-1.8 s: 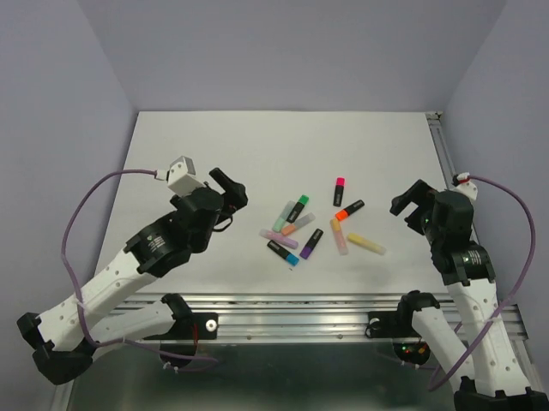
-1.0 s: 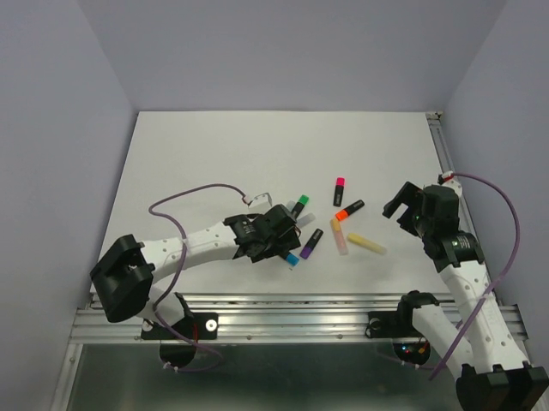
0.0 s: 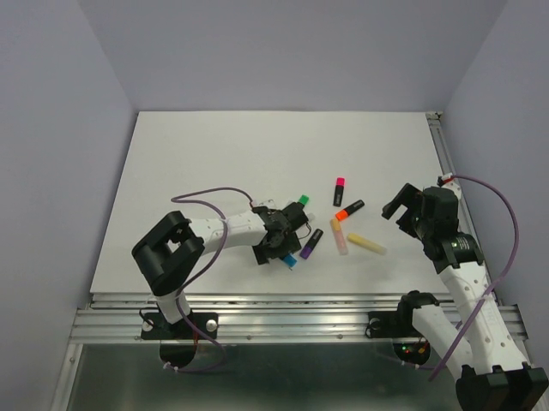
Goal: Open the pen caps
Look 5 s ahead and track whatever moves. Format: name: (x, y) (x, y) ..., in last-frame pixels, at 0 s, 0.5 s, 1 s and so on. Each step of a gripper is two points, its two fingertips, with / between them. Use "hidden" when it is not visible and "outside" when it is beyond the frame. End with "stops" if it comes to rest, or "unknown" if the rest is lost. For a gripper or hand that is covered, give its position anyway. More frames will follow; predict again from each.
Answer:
black highlighter with blue tip: (280, 251) (278, 252) (275, 253) (273, 254) (264, 241) (261, 216) (278, 208) (280, 205) (282, 204) (286, 202) (265, 184)
blue cap: (290, 260) (287, 262) (282, 264) (278, 265) (270, 252) (268, 226) (284, 218) (287, 216) hidden hidden hidden
robot's left gripper: (268, 260)/(292, 252) (268, 257)/(284, 250) (267, 256)/(280, 251) (266, 256)/(275, 253) (253, 252)/(262, 249) (256, 212)/(264, 208) (274, 204)/(283, 201) (278, 205)/(286, 201) (280, 205)/(289, 201) (280, 202)/(288, 198) (246, 168)/(253, 162)
robot's right gripper: (386, 206)/(411, 222) (385, 206)/(410, 222) (385, 206)/(410, 222) (385, 206)/(410, 222) (372, 208)/(396, 220) (338, 219)/(354, 220) (290, 235)/(307, 229) (277, 227)/(292, 222) (273, 226)/(279, 224) (276, 223)/(278, 223) (267, 275)/(268, 273)

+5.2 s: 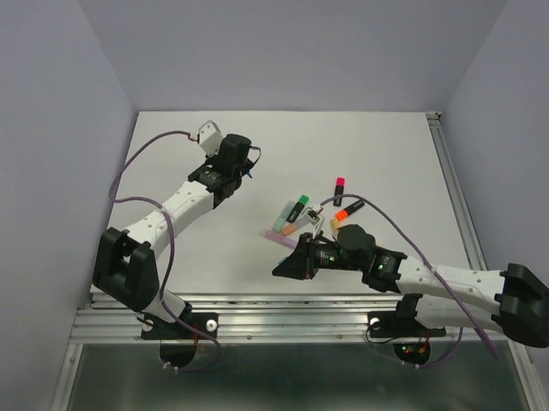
black highlighter with blue tip: (245, 170) (223, 169) (220, 171) (219, 175) stops
robot's left gripper: (235, 164)/(243, 158) (217, 163)/(226, 161) (217, 169)/(225, 167) (216, 173)/(230, 172) (212, 166)/(238, 162) (203, 176)/(229, 165) (196, 197)/(220, 182) (238, 233)/(262, 221) (251, 236)/(276, 223) (250, 244)/(273, 231) (260, 247)/(282, 236)
robot's right gripper: (271, 273)/(273, 272) (328, 192)/(332, 193) (365, 177)/(369, 178) (370, 178)/(374, 179) (370, 179)/(375, 180) (363, 177)/(387, 184) (366, 178)/(390, 191) (368, 205)/(390, 221) (378, 211)/(401, 228) stops

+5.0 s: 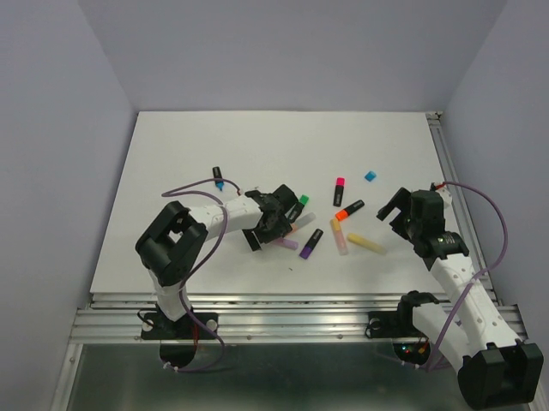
pastel lilac highlighter: (276, 241) (275, 243) (271, 247) (270, 237) (272, 218) (273, 214) (274, 210) (276, 208) (261, 188) (244, 185) (215, 181)
lilac cap: (292, 245) (290, 249) (281, 258) (277, 249) (277, 233) hidden hidden (284, 220) hidden hidden hidden
robot's left gripper: (260, 247)/(282, 236) (268, 248)/(283, 241) (272, 248)/(275, 246) (261, 245)/(265, 243) (270, 212)/(276, 209) (272, 215)/(278, 212) (274, 216)/(280, 213) (274, 214)/(279, 211) (254, 185)/(259, 180) (237, 181)/(243, 178) (203, 182)/(209, 179)
robot's right gripper: (381, 210)/(404, 228) (381, 211)/(404, 228) (381, 211)/(404, 228) (362, 211)/(385, 222) (301, 252)/(317, 243) (272, 244)/(291, 232) (265, 237)/(277, 230) (273, 234)/(276, 232) (269, 283)/(271, 280) (286, 255)/(290, 254) (328, 212)/(332, 213)

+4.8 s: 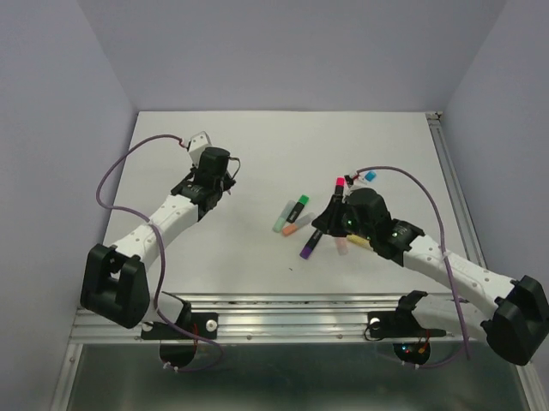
pastel lilac highlighter: (226, 182) (199, 180) (202, 181) stops
black highlighter with purple tip: (312, 242) (312, 242) (312, 242) (312, 242) (312, 242) (312, 242) (312, 242) (312, 242) (313, 242) (316, 245) (330, 261)
dark purple cap: (305, 253) (305, 253) (305, 253) (305, 253) (305, 253) (305, 253) (305, 253) (305, 253) (306, 253) (309, 255) (330, 274)
robot's left gripper: (219, 179)/(226, 176) (194, 177)/(200, 175) (200, 182)/(206, 180) (200, 184)/(211, 181) (195, 183)/(215, 177) (204, 173)/(225, 167) (262, 197)/(286, 200) (296, 230)/(321, 238) (310, 239)/(329, 247) (314, 240)/(325, 244) (314, 241)/(314, 241)
robot's right gripper: (312, 222)/(317, 222) (349, 207)/(353, 209) (361, 196)/(366, 199) (362, 192)/(367, 194) (365, 189)/(369, 191) (361, 189)/(373, 193) (364, 181)/(389, 192) (377, 199)/(394, 215) (373, 206)/(391, 223) (374, 207)/(392, 225) (367, 214)/(387, 228)

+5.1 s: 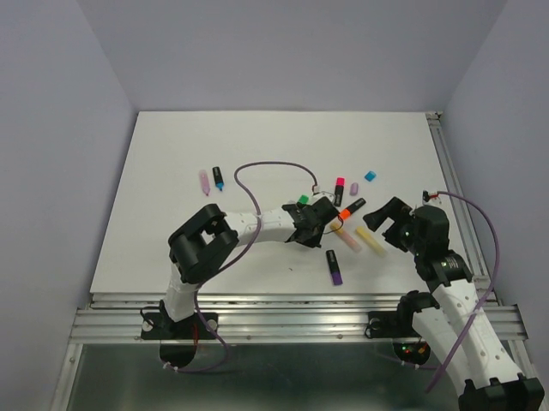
black highlighter with purple tip: (334, 265) (334, 265) (334, 265) (334, 265) (330, 268) (302, 245) (291, 216) (269, 215) (270, 214) stops
dark purple cap: (336, 279) (336, 279) (336, 279) (336, 279) (329, 281) (303, 258) (295, 228) (274, 226) hidden hidden hidden
robot's left gripper: (312, 242)/(312, 242) (307, 244)/(330, 248) (319, 260)/(343, 263) (320, 262)/(338, 264) (324, 266)/(332, 267) (303, 247)/(312, 247) (286, 202)/(295, 199) (262, 209)/(270, 205) (265, 211)/(272, 207) (266, 209)/(273, 204) (266, 205)/(273, 201)
robot's right gripper: (365, 216)/(385, 229) (365, 223)/(386, 237) (378, 220)/(399, 238) (380, 219)/(401, 236) (381, 218)/(401, 236) (361, 222)/(381, 232) (335, 229)/(352, 231) (281, 233)/(303, 227) (263, 233)/(282, 227) (264, 229)/(270, 227) (268, 228)/(271, 227)

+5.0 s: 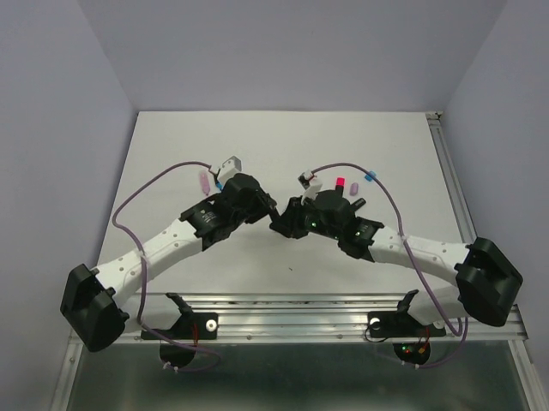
black highlighter with purple tip: (273, 212) (249, 173) (190, 197) (184, 202) (185, 203) (186, 204) (186, 204) hidden (186, 204) stops
robot's left gripper: (266, 205)/(273, 201) (239, 167)/(245, 162) (180, 193)/(186, 187) (177, 203)/(183, 198) (179, 206)/(191, 196) (182, 191)/(204, 175) (240, 197)/(267, 195) (264, 200)/(290, 201) (268, 204)/(294, 207) (274, 209)/(294, 212) (284, 211)/(291, 212)
robot's right gripper: (268, 228)/(271, 227) (271, 272)/(273, 271) (337, 216)/(340, 217) (370, 193)/(374, 195) (371, 187)/(374, 189) (364, 184)/(384, 193) (365, 202)/(388, 216) (358, 214)/(379, 225) stops

